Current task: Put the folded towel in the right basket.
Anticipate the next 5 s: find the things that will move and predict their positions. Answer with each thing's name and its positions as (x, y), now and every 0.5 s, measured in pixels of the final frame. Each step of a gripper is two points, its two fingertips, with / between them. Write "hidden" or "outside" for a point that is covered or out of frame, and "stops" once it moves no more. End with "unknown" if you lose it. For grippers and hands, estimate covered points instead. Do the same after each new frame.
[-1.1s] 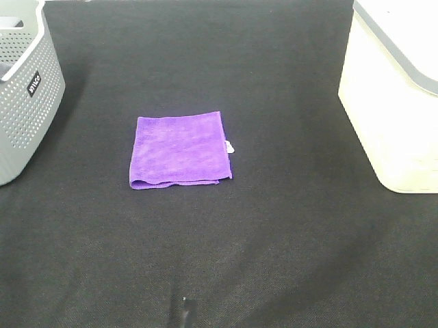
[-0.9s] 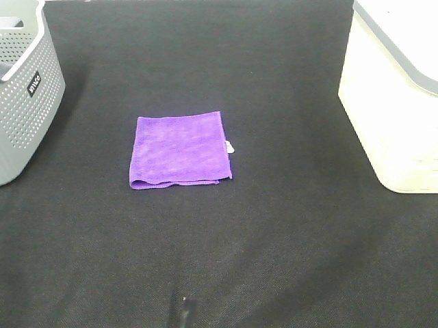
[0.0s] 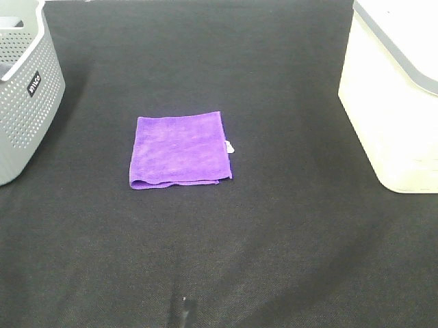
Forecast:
black robot gripper: outside outside outside outside outside outside outside (260, 55)/(303, 80) (201, 113)/(248, 137) (194, 126)/(236, 147) (189, 135)/(216, 149)

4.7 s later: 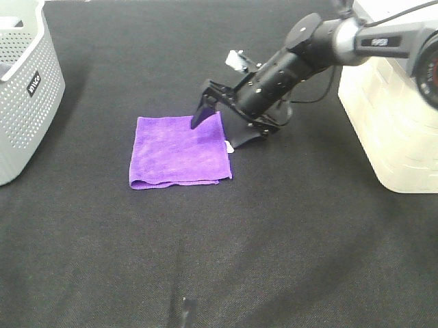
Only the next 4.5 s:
folded purple towel: (181, 150) (178, 152) (224, 98) (350, 31) (428, 30) hidden hidden hidden hidden hidden
black robot gripper: (192, 128)/(232, 147) (186, 142)/(201, 151) (219, 83)/(223, 87) outside outside (428, 5)/(437, 17) outside outside outside outside

